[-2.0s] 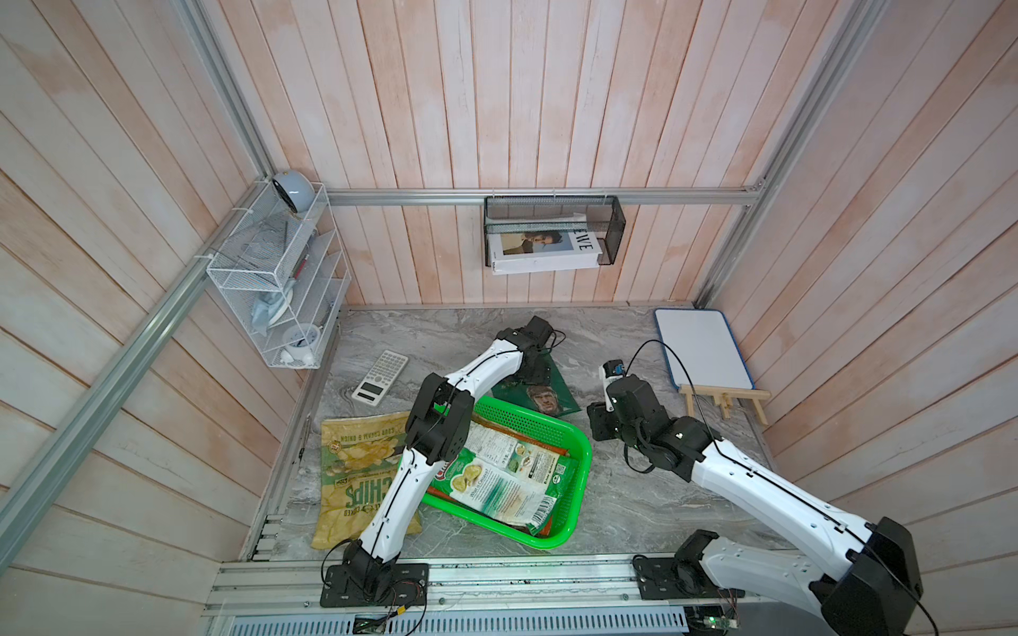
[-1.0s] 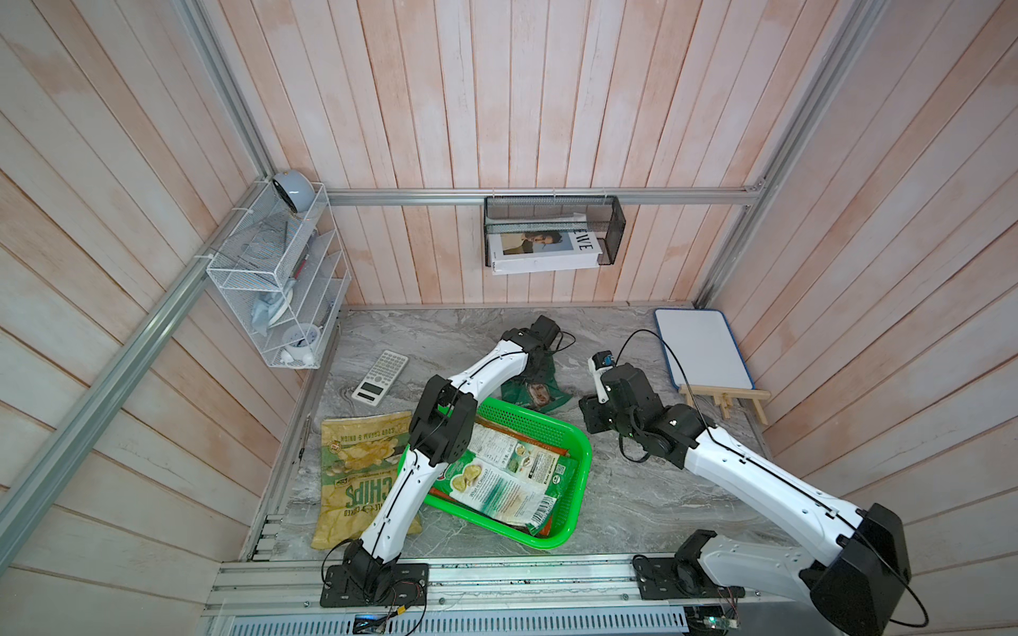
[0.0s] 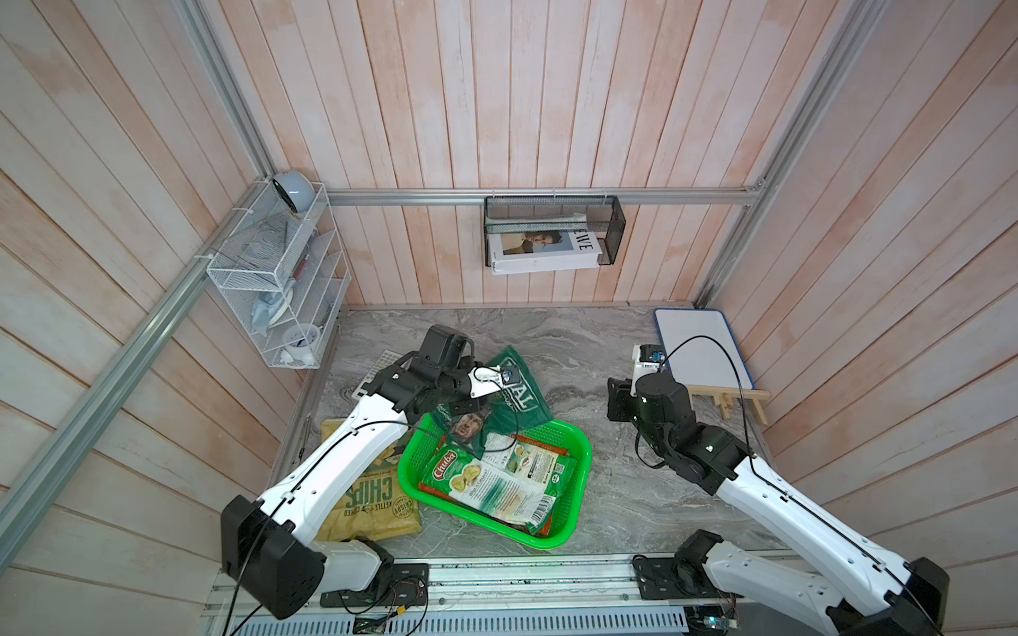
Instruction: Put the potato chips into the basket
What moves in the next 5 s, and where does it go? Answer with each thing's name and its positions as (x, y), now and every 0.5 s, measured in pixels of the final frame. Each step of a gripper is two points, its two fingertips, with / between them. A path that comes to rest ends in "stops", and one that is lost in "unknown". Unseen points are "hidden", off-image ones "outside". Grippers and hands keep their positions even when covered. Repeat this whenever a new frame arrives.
dark green chip bag: (491, 402) (495, 406) (496, 407) (496, 409) (496, 409) (495, 405) (491, 433) (505, 474) stops
robot's left gripper: (488, 378)/(491, 395) (496, 403)/(494, 437) (497, 407)/(498, 417) (495, 396)/(498, 414) (494, 397)/(496, 411) (490, 403)/(490, 403) (487, 442)/(487, 443) (499, 442)/(487, 476) (460, 471)/(451, 499) (450, 474)/(450, 474) (451, 424)/(448, 446)
robot's right gripper: (609, 380)/(624, 381) (601, 383)/(615, 384) (590, 388)/(603, 389) (583, 390)/(595, 391) (581, 388)/(593, 389) (582, 386)/(592, 387) (584, 387)/(594, 388) (579, 393)/(589, 394) (505, 463)/(513, 454) (516, 472)/(516, 472) (519, 476)/(525, 468)

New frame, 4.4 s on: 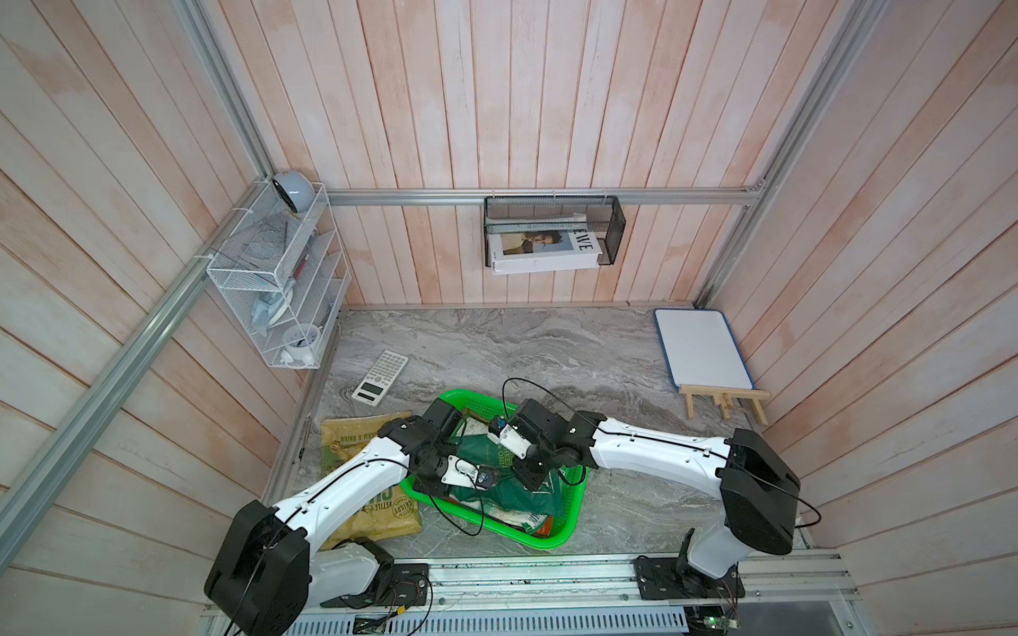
yellow chip bag: (366, 479) (366, 479) (366, 479) (366, 479) (366, 479) (367, 479) (367, 478) (368, 472) (369, 467) (368, 455) (358, 423)
robot's left gripper: (450, 479)/(450, 479) (458, 438)/(456, 443) (407, 382)/(423, 402) (333, 441)/(359, 424) (344, 501)/(361, 465) (353, 503)/(370, 469) (361, 503)/(377, 475) (360, 472)/(368, 458) (348, 455)/(369, 424) (373, 480)/(380, 470) (369, 452)/(369, 451)
robot's right gripper: (515, 472)/(515, 472) (515, 468)/(517, 466) (516, 469)/(523, 460) (507, 454)/(514, 445) (512, 449)/(519, 440) (515, 444)/(522, 434) (513, 436)/(521, 425) (501, 427)/(509, 417) (500, 420)/(509, 410) stops

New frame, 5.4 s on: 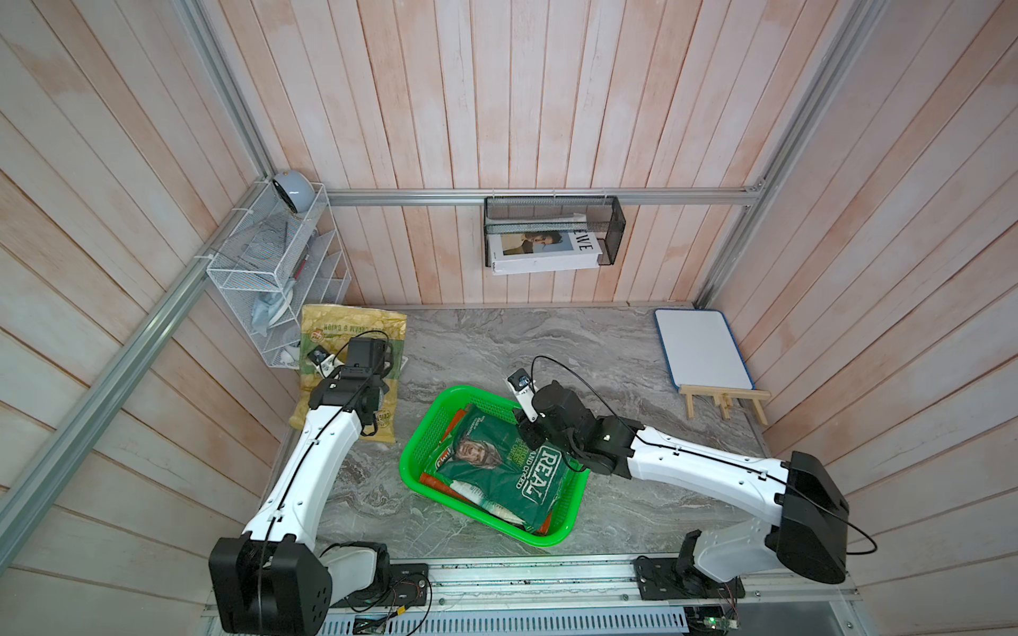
yellow chip bag: (348, 372) (431, 390) (485, 427) (499, 458) stops
robot's left gripper: (353, 394)/(353, 393) (438, 374)/(438, 375) (462, 435)/(463, 435) (464, 418)/(485, 448) (462, 418)/(488, 443) (462, 396)/(499, 417) (356, 378)/(397, 365) (348, 401)/(387, 387) (360, 383)/(398, 374) stops
robot's right gripper: (513, 410)/(523, 402) (571, 384)/(584, 381) (620, 373)/(636, 372) (605, 381)/(620, 380) (595, 385)/(610, 384) (597, 379)/(612, 380) (683, 379)/(698, 386) (686, 399)/(701, 403) (670, 389)/(684, 391) (652, 387)/(667, 387) (643, 386)/(680, 391)

